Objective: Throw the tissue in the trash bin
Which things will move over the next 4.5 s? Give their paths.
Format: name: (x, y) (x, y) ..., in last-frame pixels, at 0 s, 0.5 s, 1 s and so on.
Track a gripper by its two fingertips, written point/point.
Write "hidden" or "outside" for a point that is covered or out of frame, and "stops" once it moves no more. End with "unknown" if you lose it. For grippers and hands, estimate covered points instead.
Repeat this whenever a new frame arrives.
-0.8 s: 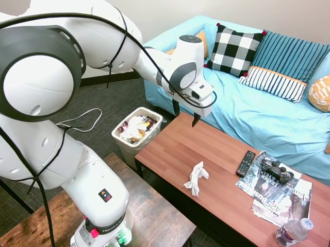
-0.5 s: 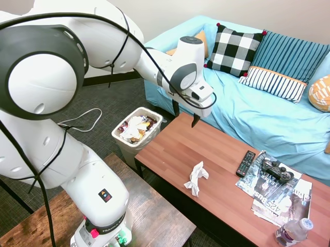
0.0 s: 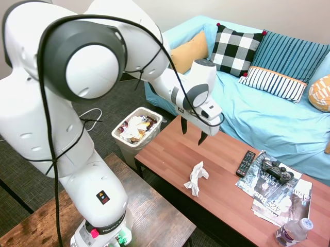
crumpled white tissue: (196, 178) (196, 178) (196, 178) (196, 178) (197, 180) (197, 174) (197, 158) (183, 129) (151, 115) (137, 120)
robot gripper: (184, 134)/(199, 145) (189, 156)/(202, 167) (190, 169)/(201, 181) (189, 172)/(200, 183) (193, 174)/(199, 180) (194, 167)/(198, 170) (194, 150)/(197, 152) (179, 121)/(182, 122) (148, 108)/(151, 109) (135, 111)/(138, 112)

